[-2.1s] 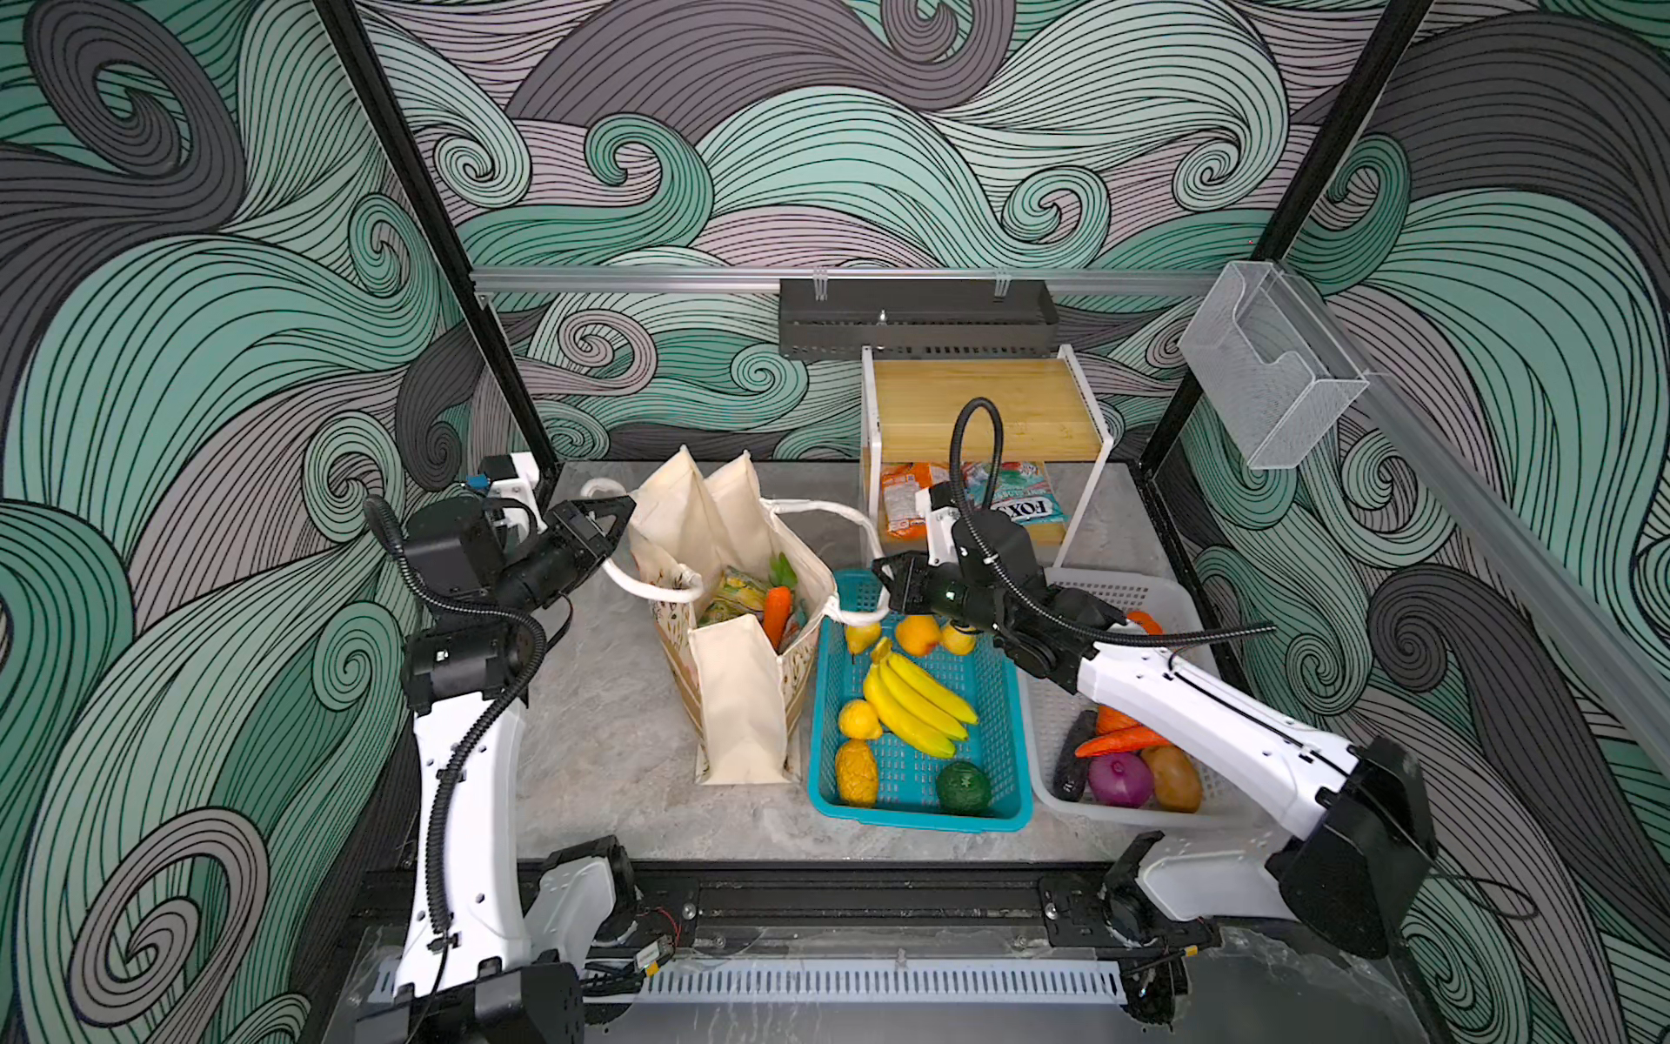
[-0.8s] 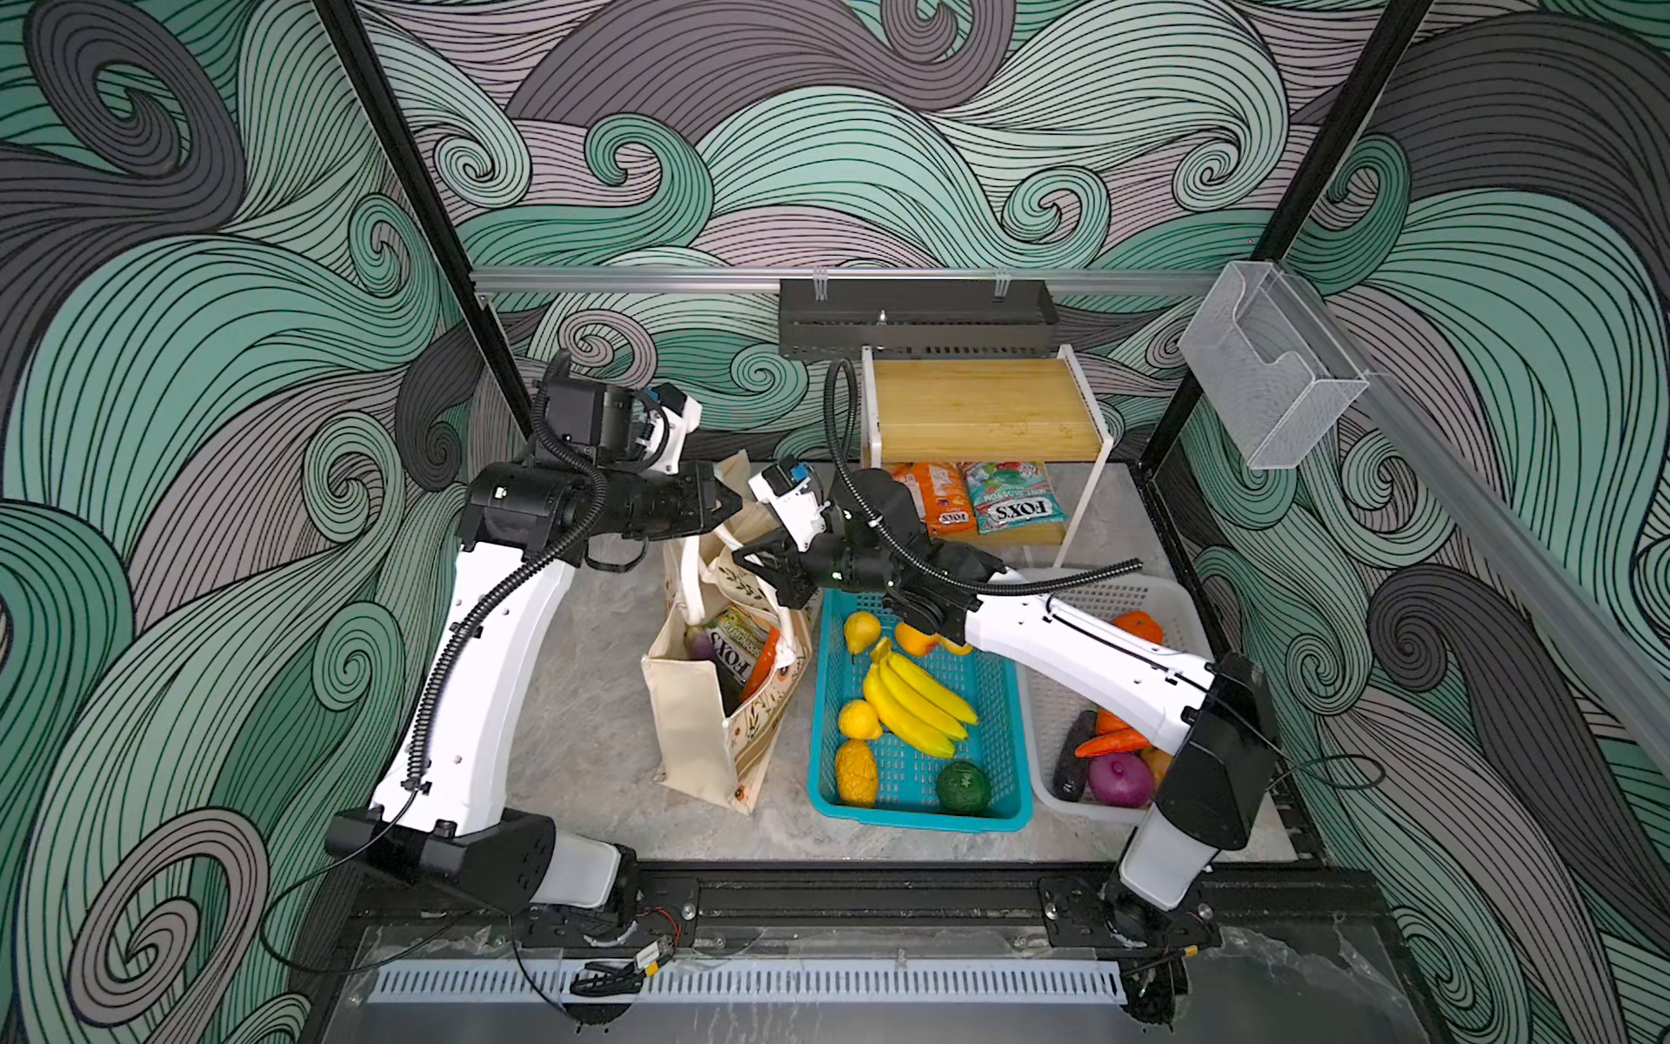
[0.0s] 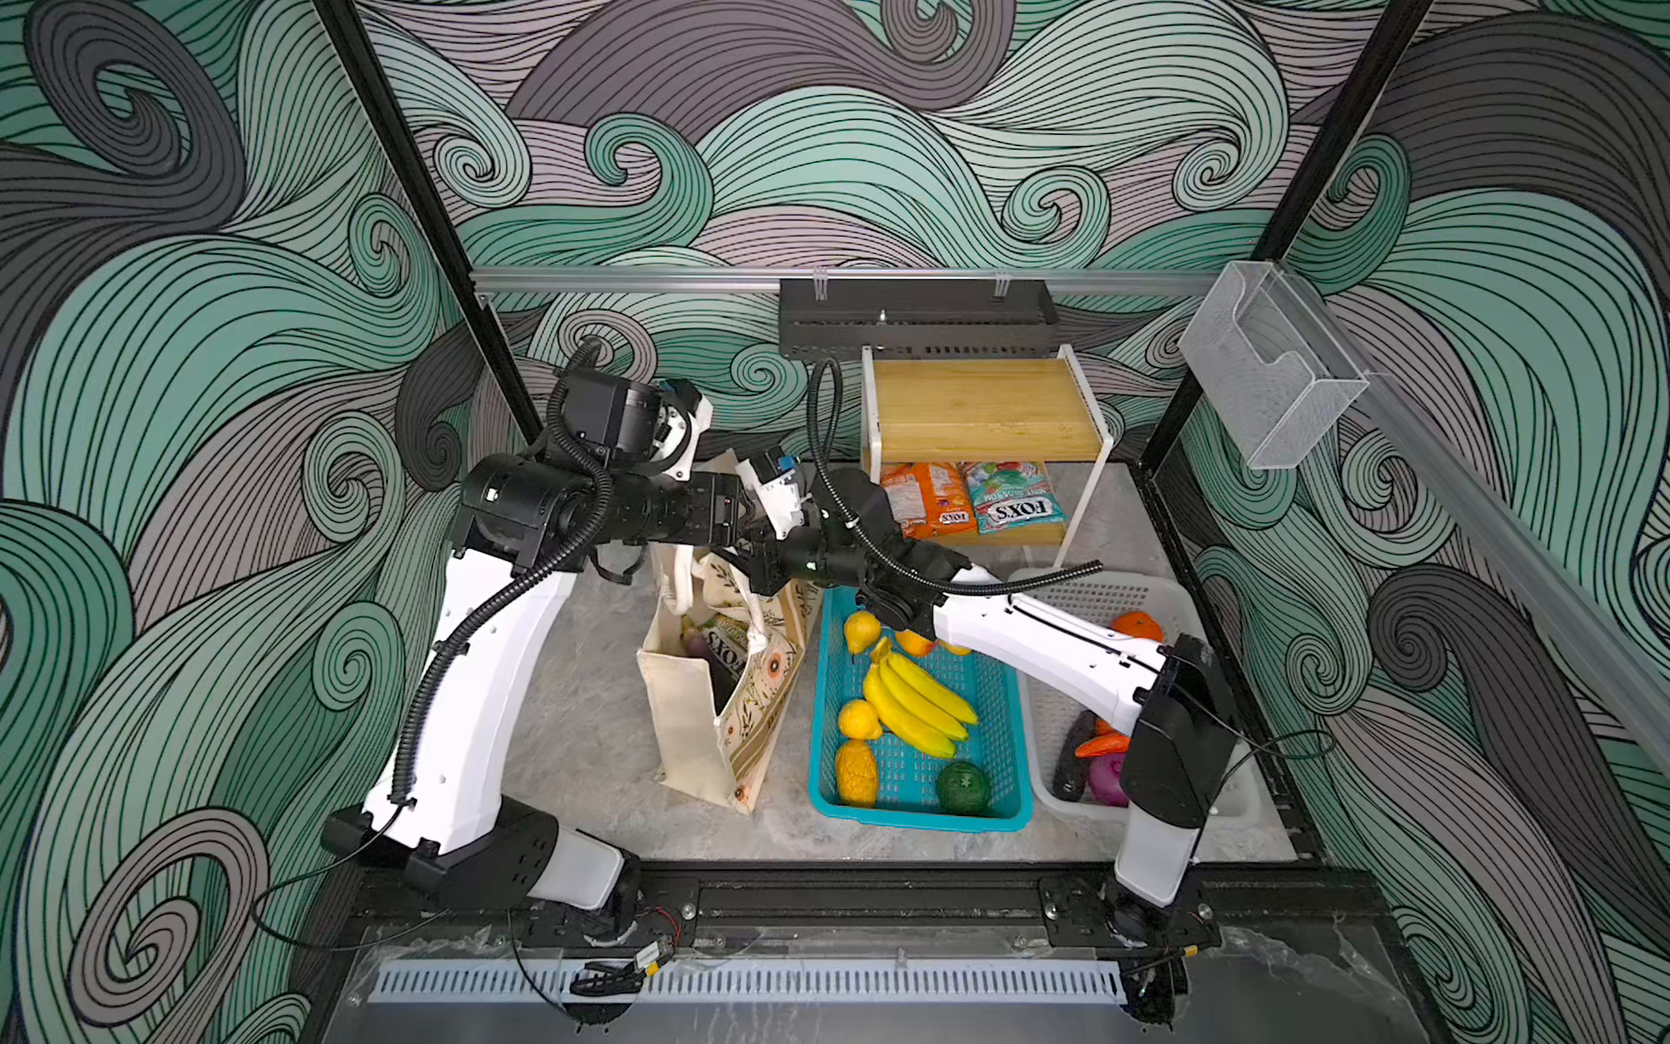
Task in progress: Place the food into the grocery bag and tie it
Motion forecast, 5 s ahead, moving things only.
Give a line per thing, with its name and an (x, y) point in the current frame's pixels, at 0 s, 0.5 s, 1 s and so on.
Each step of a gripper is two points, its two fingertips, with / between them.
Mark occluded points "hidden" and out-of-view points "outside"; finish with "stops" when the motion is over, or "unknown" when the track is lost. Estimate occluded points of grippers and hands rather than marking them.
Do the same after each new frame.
robot's left gripper: (697, 507)/(753, 510) (655, 467)/(737, 470) (593, 499)/(652, 459) (649, 517)/(658, 451) (678, 512)/(679, 471) (690, 502)/(691, 499) (687, 480)/(688, 477) (696, 487)/(696, 483) (703, 491)/(704, 488) (710, 501)/(711, 499) (708, 503)/(709, 501)
robot's right gripper: (711, 544)/(714, 542) (709, 539)/(712, 537) (701, 543)/(704, 541) (704, 542)/(707, 539) (705, 549)/(708, 546) (704, 562)/(707, 559) (730, 567)/(757, 540) (737, 557)/(767, 534) (714, 590)/(723, 564) (668, 636)/(672, 586) (642, 620)/(648, 577)

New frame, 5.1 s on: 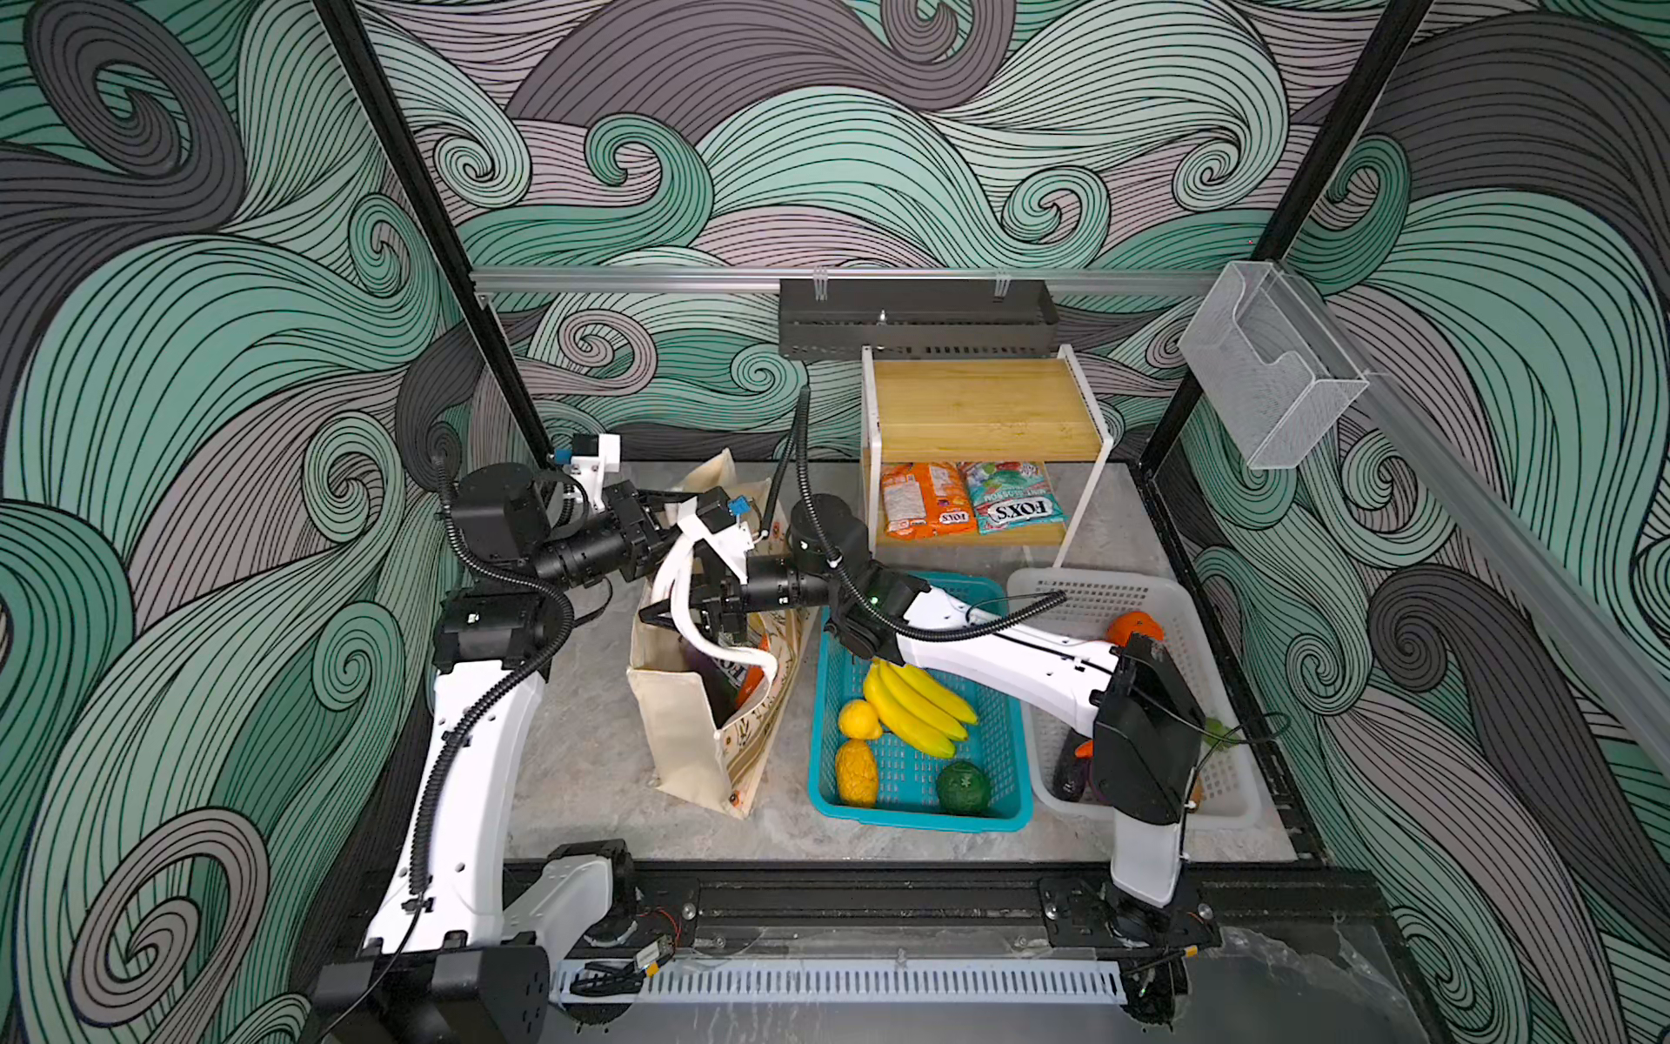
cream floral tote bag: (715, 637) (710, 633) (692, 629) (689, 617) (686, 605) (682, 595) (676, 587) (671, 579) (685, 569) (697, 560) (697, 556)
robot's left gripper: (707, 504)/(708, 502) (652, 506)/(653, 503) (593, 518)/(594, 515) (575, 519)/(576, 516) (552, 526)/(553, 522) (525, 516)/(526, 512) (523, 520)/(524, 516) (523, 528)/(525, 525) (591, 525)/(594, 522) (600, 537)/(603, 534) (594, 553)/(621, 523)
robot's right gripper: (641, 615)/(646, 578) (668, 596)/(669, 593) (722, 573)/(725, 569) (775, 530)/(778, 528) (791, 503)/(794, 502) (771, 458)/(774, 458) (775, 438)/(779, 438) (758, 441)/(761, 441) (775, 417)/(778, 417) (771, 423)/(782, 420) (772, 411)/(809, 396)

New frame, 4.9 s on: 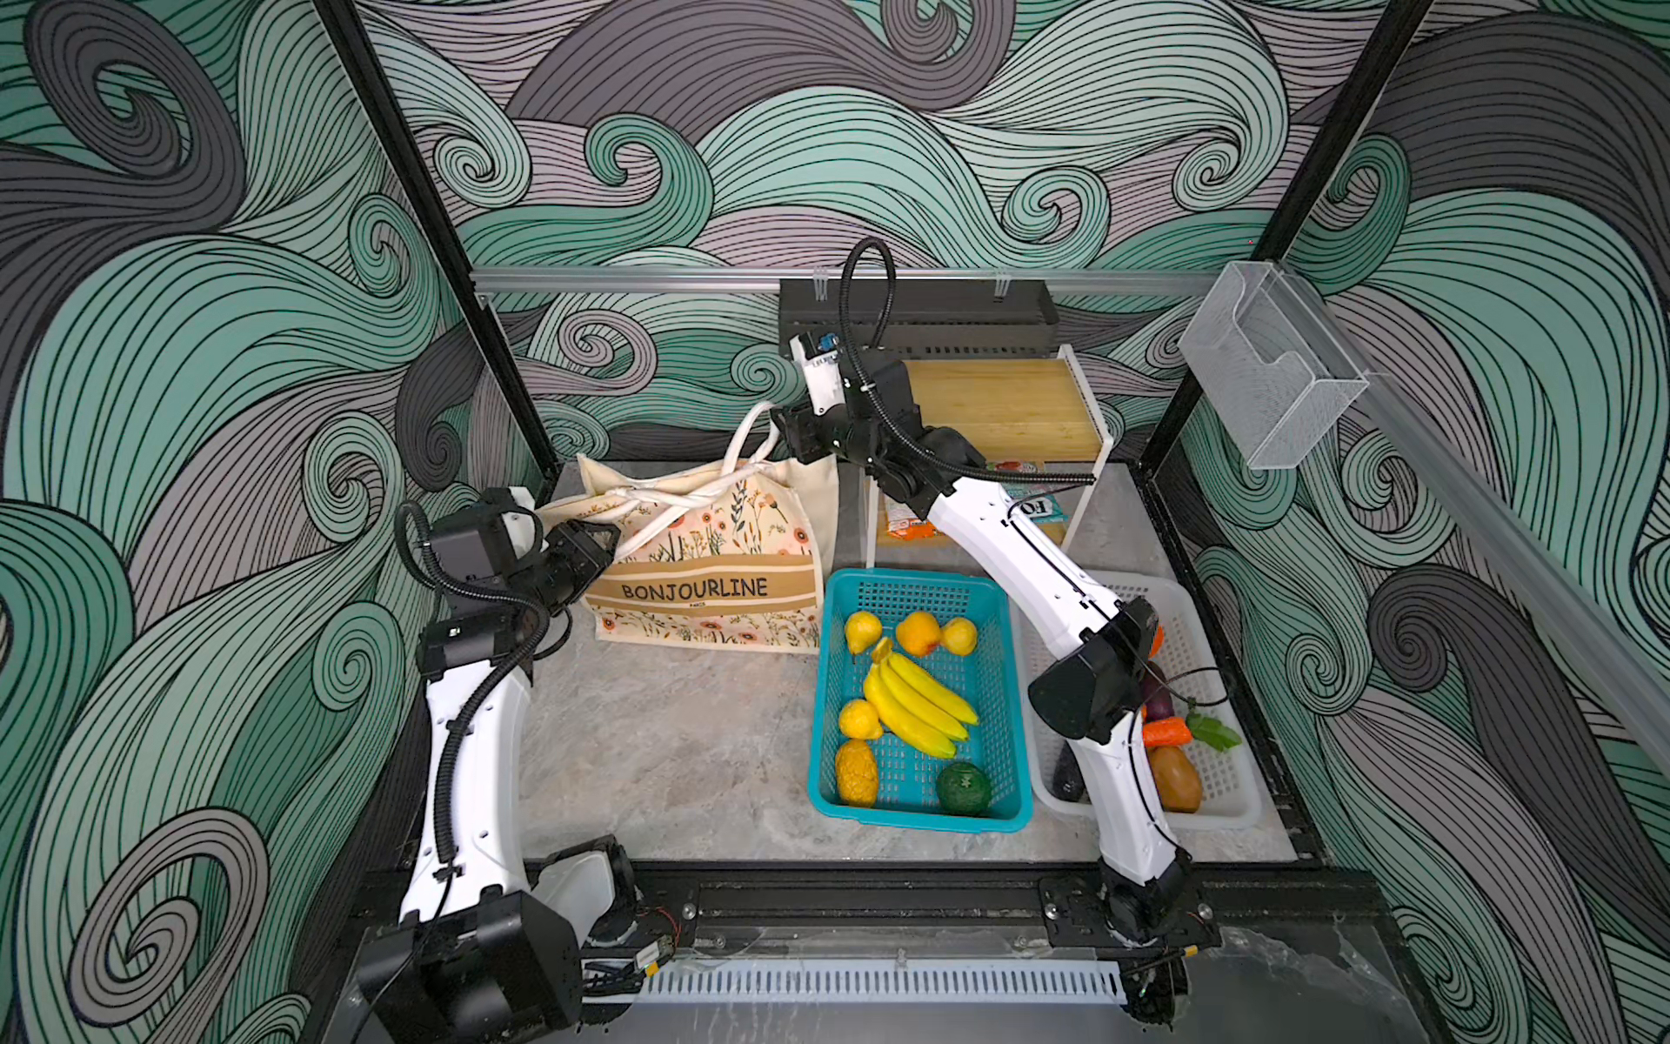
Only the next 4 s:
robot's left gripper: (599, 548)/(616, 528) (536, 558)/(593, 514) (538, 598)/(600, 559) (578, 633)/(643, 603) (609, 635)/(678, 614) (601, 622)/(671, 610) (596, 606)/(662, 597) stops
robot's right gripper: (774, 411)/(805, 399) (768, 417)/(832, 388) (901, 493)/(969, 464) (1028, 595)/(1095, 600) (1051, 618)/(1118, 629) (1062, 612)/(1130, 624) (1060, 600)/(1126, 611) (1044, 597)/(1108, 604) (1043, 598)/(1106, 604)

